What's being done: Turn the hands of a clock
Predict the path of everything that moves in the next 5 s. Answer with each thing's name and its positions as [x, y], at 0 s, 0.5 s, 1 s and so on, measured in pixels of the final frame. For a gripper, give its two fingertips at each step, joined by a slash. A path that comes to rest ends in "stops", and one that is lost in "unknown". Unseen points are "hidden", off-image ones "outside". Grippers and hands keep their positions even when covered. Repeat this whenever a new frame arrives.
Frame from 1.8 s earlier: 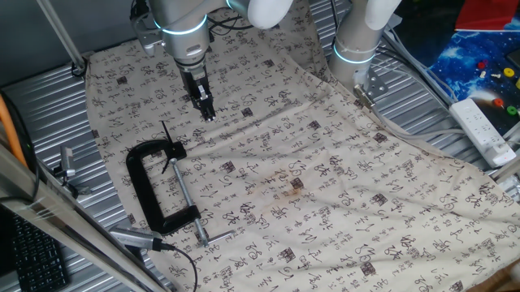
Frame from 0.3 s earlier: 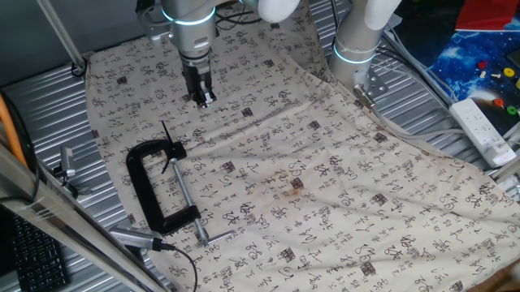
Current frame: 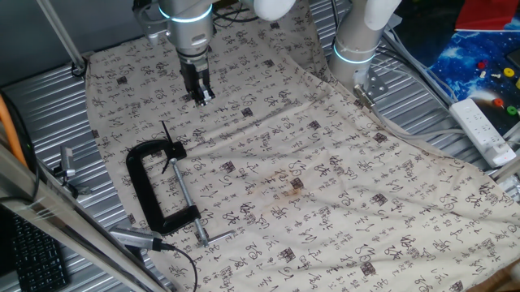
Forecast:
gripper: [199, 105]/[199, 105] [199, 103]/[199, 103] [185, 101]/[185, 101] [169, 106]/[169, 106] [161, 112]/[161, 112] [157, 114]/[157, 114] [152, 115]/[152, 115] [145, 121]/[145, 121] [145, 121]/[145, 121] [145, 124]/[145, 124] [147, 125]/[147, 125]

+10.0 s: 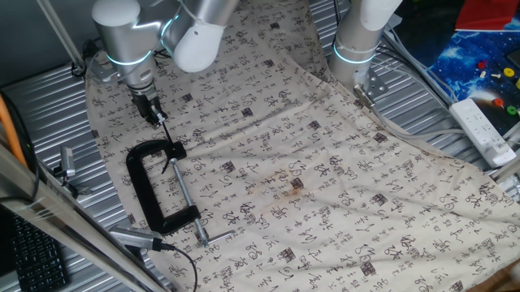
gripper: [154, 125]/[154, 125] [154, 125]/[154, 125] [155, 124]/[155, 124] [156, 124]/[156, 124] [156, 124]/[156, 124] [157, 124]/[157, 124] [158, 123]/[158, 123] [159, 123]/[159, 123] [161, 122]/[161, 122] stops

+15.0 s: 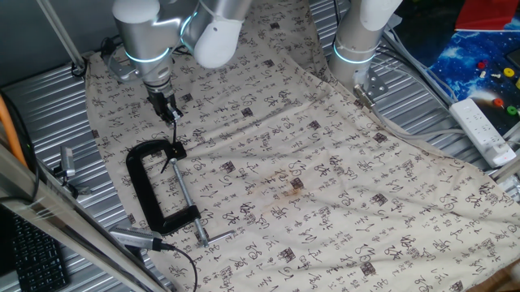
gripper: [168, 123]/[168, 123] [171, 123]/[171, 123] [171, 122]/[171, 122] [174, 120]/[174, 120] [175, 120]/[175, 120] [177, 121]/[177, 121] [179, 120]/[179, 120] [181, 123]/[181, 123] [181, 125]/[181, 125] stops

